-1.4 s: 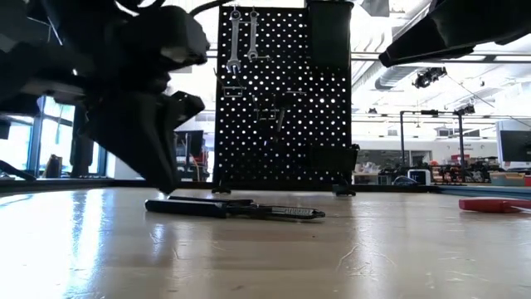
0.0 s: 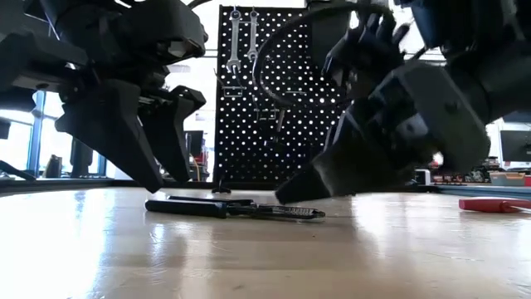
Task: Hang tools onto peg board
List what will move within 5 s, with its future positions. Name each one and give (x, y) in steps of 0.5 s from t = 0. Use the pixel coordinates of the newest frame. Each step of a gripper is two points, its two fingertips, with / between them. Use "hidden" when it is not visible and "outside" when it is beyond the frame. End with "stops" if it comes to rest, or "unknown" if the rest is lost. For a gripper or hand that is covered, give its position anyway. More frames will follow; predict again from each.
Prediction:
black-handled wire stripper pliers: (231, 208) (232, 208) (233, 208) (234, 208) (235, 208) (235, 208) (233, 207) (245, 167) hidden hidden hidden
robot's left gripper: (188, 167)/(162, 172) (184, 197)/(162, 207) (185, 185)/(170, 193) (190, 171)/(169, 183) (191, 184)/(170, 191) (185, 202)/(171, 206) (182, 204)/(172, 207) (197, 171)/(189, 173) (235, 35)/(226, 27) outside outside
robot's right gripper: (279, 197)/(280, 196) (281, 233)/(281, 233) (281, 236)/(281, 236) (283, 239)/(283, 239) (284, 240)/(284, 239) (283, 237)/(283, 237) (281, 223)/(281, 223) (310, 111)/(309, 114) outside outside outside

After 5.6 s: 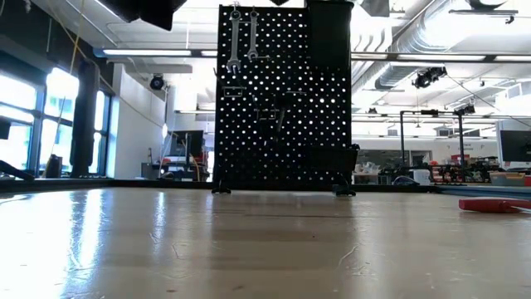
black-handled wire stripper pliers: (280, 1) (278, 4) (278, 3) (275, 4) (282, 4) (292, 3) (296, 7) (298, 11) (300, 15) stops
robot's left gripper: outside outside outside outside outside outside outside (265, 7)/outside (281, 24)/(283, 2) (318, 18)/outside (319, 17)/(323, 10)

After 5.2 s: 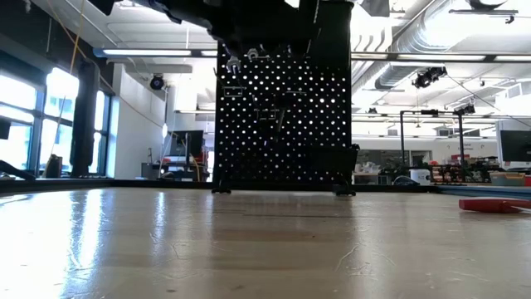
black-handled wire stripper pliers: (304, 18) (263, 26) (222, 53) (229, 62) (231, 67) (239, 71) (246, 75) (241, 69) (237, 67) (235, 69) (234, 72)
robot's left gripper: (316, 27)/(317, 24) (259, 41)/(260, 39) (227, 87)/(227, 86) (239, 89)/(240, 88) (239, 91)/(240, 90) (244, 104)/(245, 103) (255, 102)/(256, 101) (246, 94)/(247, 93) (237, 95)/(238, 94) (235, 99)/(235, 98) (234, 100)/(235, 99)

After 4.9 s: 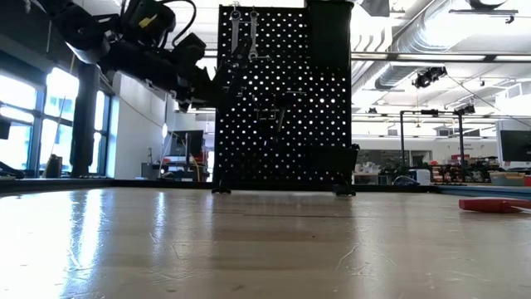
black-handled wire stripper pliers: (234, 71) (233, 74) (232, 78) (231, 83) stops
robot's left gripper: (235, 97)/(236, 96) (233, 102)/(233, 101) (230, 106)/(231, 105) (231, 117)/(233, 115) (224, 128)/(231, 122) (214, 138)/(220, 131) (203, 135)/(209, 127) (198, 118)/(201, 106) (227, 102)/(223, 80) (252, 140)/(251, 117) (269, 143)/(271, 119)
robot's right gripper: outside outside outside outside outside (328, 29)/(330, 33) (422, 121)/(418, 118) (512, 140)/(500, 133) (512, 186)/(504, 178) (481, 183)/(476, 176) (489, 217)/(479, 208)

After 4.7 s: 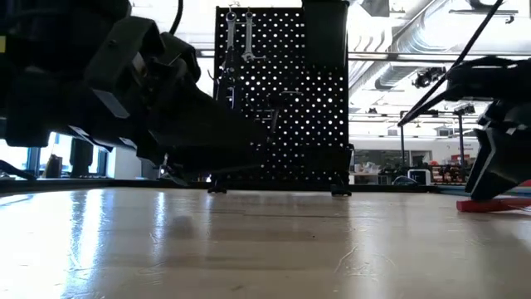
red T-handle hex key: (494, 205) (494, 206) (477, 186) (451, 157) (410, 105) (377, 55) (362, 35) (350, 19) (346, 21) (344, 26) (348, 36)
robot's left gripper: (263, 147)/(265, 124) (271, 143)/(274, 120) (273, 142)/(275, 118) (290, 124)/(294, 95) (290, 125)/(295, 93) (326, 89)/(334, 48) (344, 63)/(349, 17) (344, 35)/outside (364, 11)/outside (367, 9)/outside (365, 37)/(367, 24)
robot's right gripper: (477, 198)/(472, 189) (491, 224)/(484, 217) (477, 210)/(472, 205) (426, 156)/(424, 154) (392, 106)/(391, 105) (353, 31)/(354, 32) (334, 1)/(335, 2) outside/(330, 0) outside/(322, 1) (325, 7)/(326, 8) (334, 23)/(334, 23)

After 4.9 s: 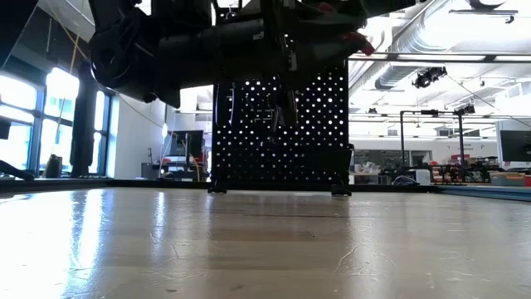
red T-handle hex key: (348, 35) (351, 39) (355, 34) (357, 17) (353, 8) (352, 5) (352, 4) hidden hidden hidden hidden
robot's left gripper: (365, 33)/(367, 18) (365, 41)/(365, 41) (369, 41)/(369, 41) (371, 33)/(371, 33) outside outside outside outside outside outside outside
robot's right gripper: (332, 21)/(333, 21) (338, 31)/(338, 30) (346, 16)/(345, 17) outside outside outside outside outside outside outside outside

